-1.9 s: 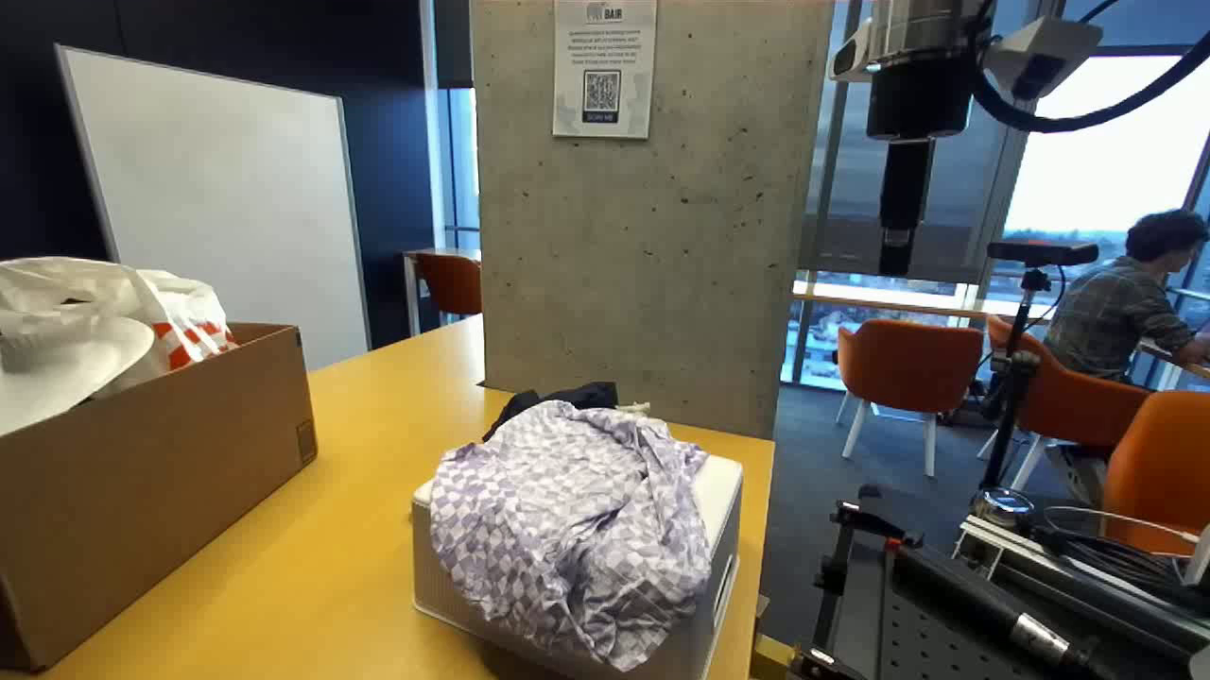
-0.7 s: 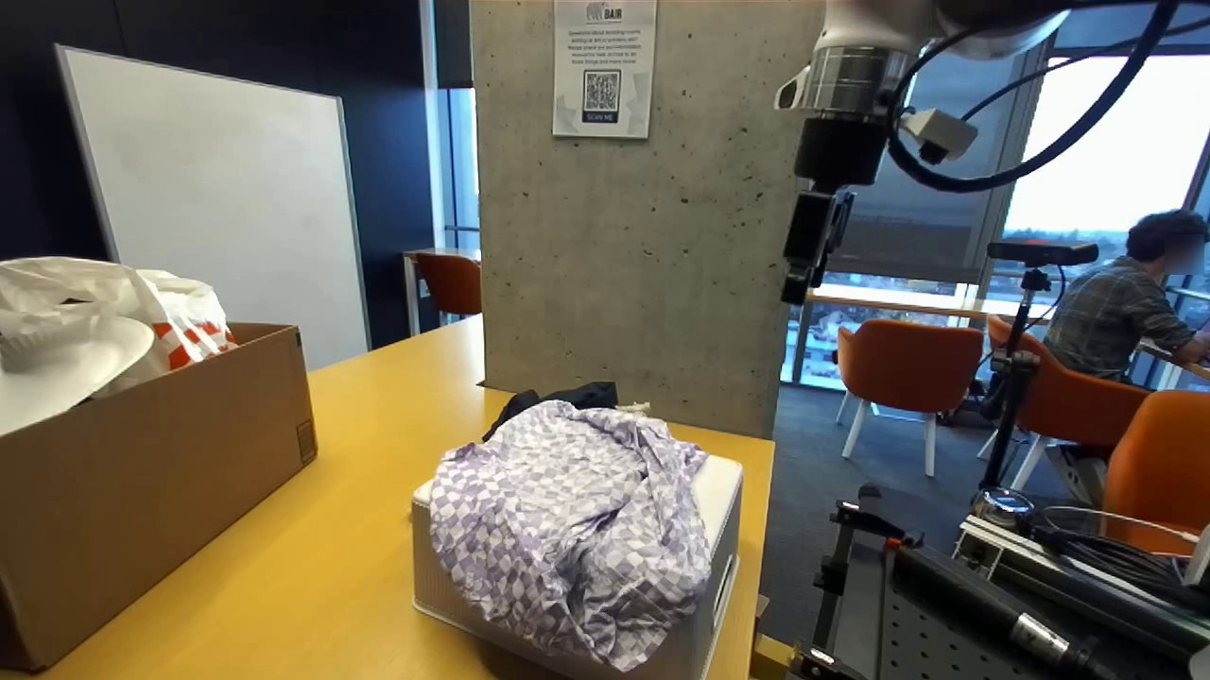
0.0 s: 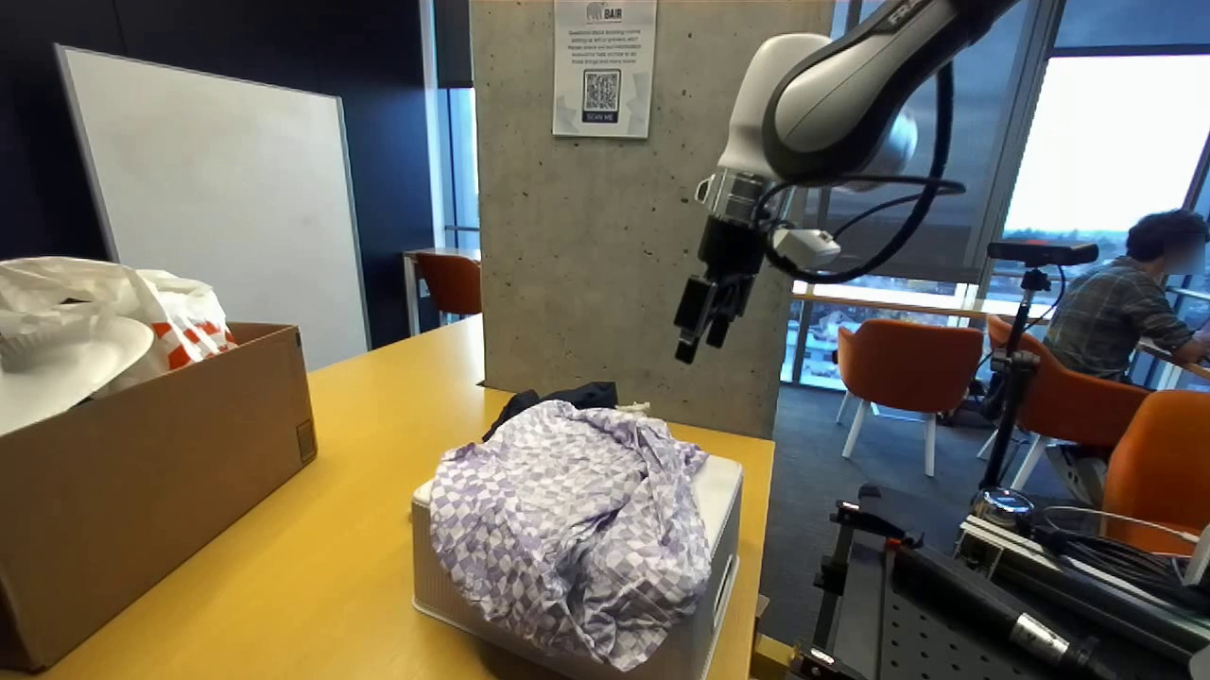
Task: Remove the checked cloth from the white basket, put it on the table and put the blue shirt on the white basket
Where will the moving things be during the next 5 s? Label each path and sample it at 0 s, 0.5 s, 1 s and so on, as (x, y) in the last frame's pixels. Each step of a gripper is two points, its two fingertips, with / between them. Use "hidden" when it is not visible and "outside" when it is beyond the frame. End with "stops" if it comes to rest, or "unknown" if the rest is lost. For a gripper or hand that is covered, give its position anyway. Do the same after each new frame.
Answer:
purple and white checked cloth: (573, 523) (573, 523) (573, 523) (572, 519) (570, 498) (577, 469) (634, 415) (658, 352) (617, 303) (450, 347) (265, 379)
gripper: (714, 344)/(686, 359) (647, 399)/(617, 419) (640, 424)/(612, 442) (648, 443)/(637, 450) (643, 413)/(642, 413) (676, 306)/(675, 306) (715, 244)/(714, 244) (699, 166)/(698, 167) (619, 42)/(617, 42) outside outside

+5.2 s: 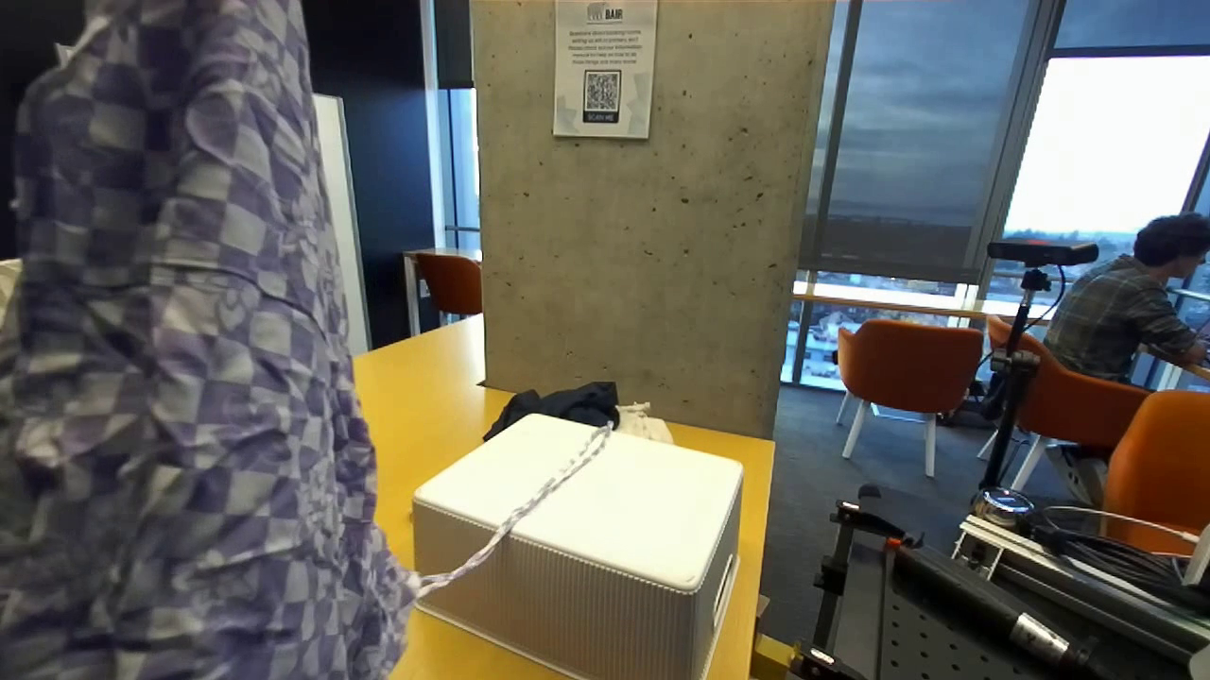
purple and white checked cloth: (185, 387) (446, 364) (529, 425) (540, 478) (537, 491) (563, 436) (596, 394) (626, 369) (635, 366) (600, 360) (572, 372)
gripper: outside outside (600, 140)/(599, 140) (599, 262)/(598, 263) (607, 245)/(606, 246) (680, 117)/(679, 117) (695, 106)/(693, 106) (715, 49)/(714, 49) (682, 143)/(681, 143) (587, 122)/(586, 122) (548, 116)/(547, 116)

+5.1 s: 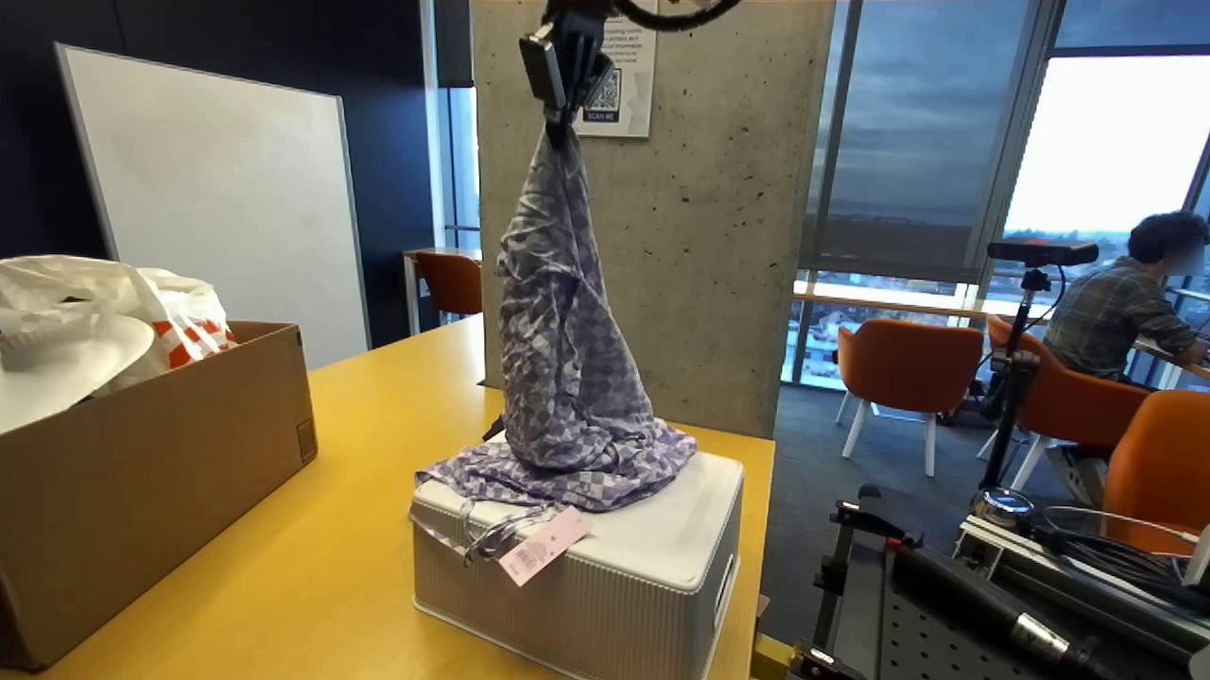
purple and white checked cloth: (565, 376) (570, 416) (572, 449) (568, 459) (565, 462) (565, 461) (565, 464) (565, 468) (575, 450) (594, 416) (613, 382)
gripper: (556, 147)/(555, 147) (577, 262)/(576, 263) (623, 346)/(623, 346) (628, 414)/(627, 415) (625, 417)/(616, 425) (621, 378)/(595, 398) (630, 413)/(601, 441) (648, 459)/(621, 490) (636, 473)/(619, 494) (617, 470)/(615, 472) (616, 364)/(616, 364)

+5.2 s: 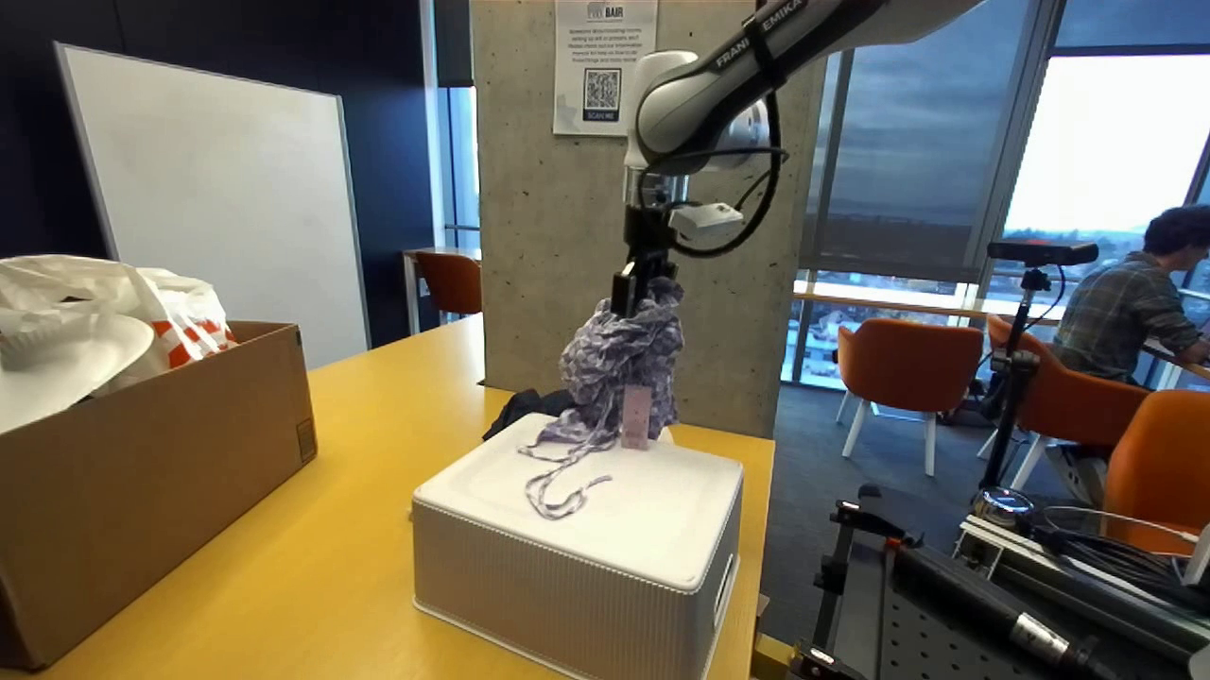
purple and white checked cloth: (620, 368) (694, 348) (703, 409) (702, 456) (705, 464) stops
gripper: (642, 327)/(642, 327) (710, 302)/(710, 302) (716, 382)/(716, 382) (697, 438)/(696, 439) (699, 372)/(681, 380) (686, 339)/(654, 347) (663, 359)/(634, 369) (638, 376)/(611, 390) (611, 383)/(581, 398) (611, 400)/(580, 416) (615, 421)/(585, 437)

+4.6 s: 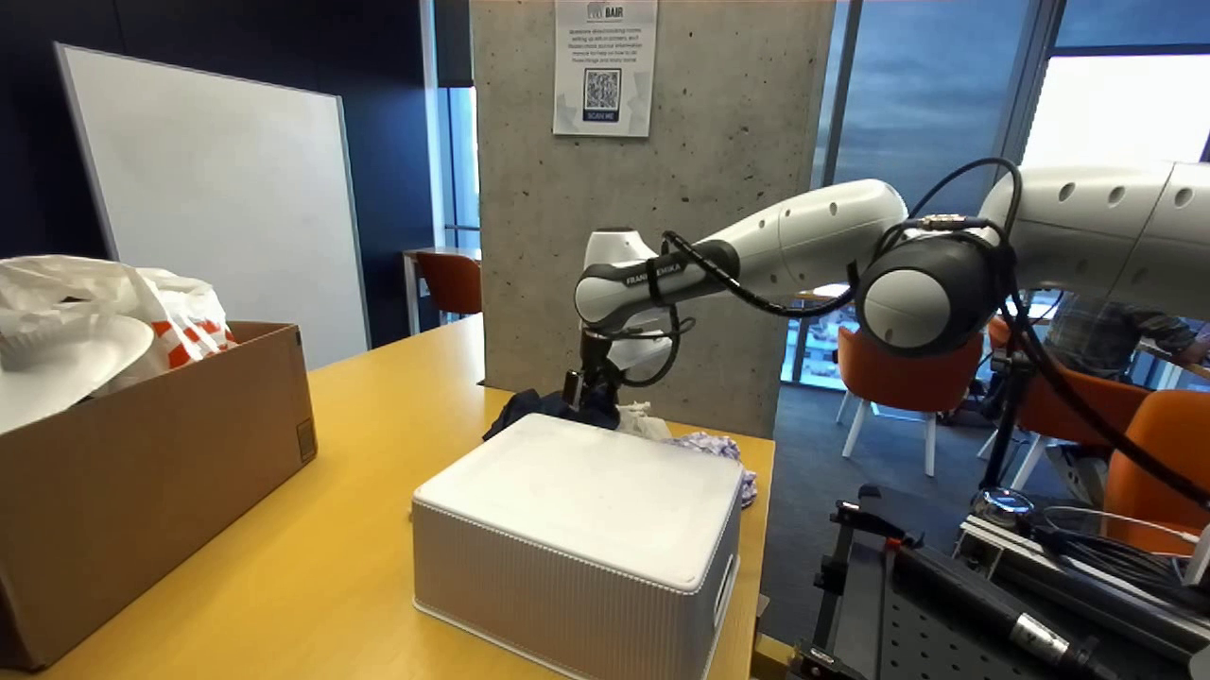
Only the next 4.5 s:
dark blue shirt: (550, 419) (550, 421) (550, 421) (550, 419) (552, 408) (544, 385) (511, 396) (519, 432) (526, 468) (531, 497)
gripper: (611, 404)/(580, 420) (615, 423)/(587, 438) (607, 433)/(597, 439) (600, 414)/(599, 414) (592, 354)/(590, 354) (579, 289)/(579, 289) (548, 310)/(547, 310) (577, 375)/(576, 376) (600, 367)/(599, 367) (626, 388)/(624, 390)

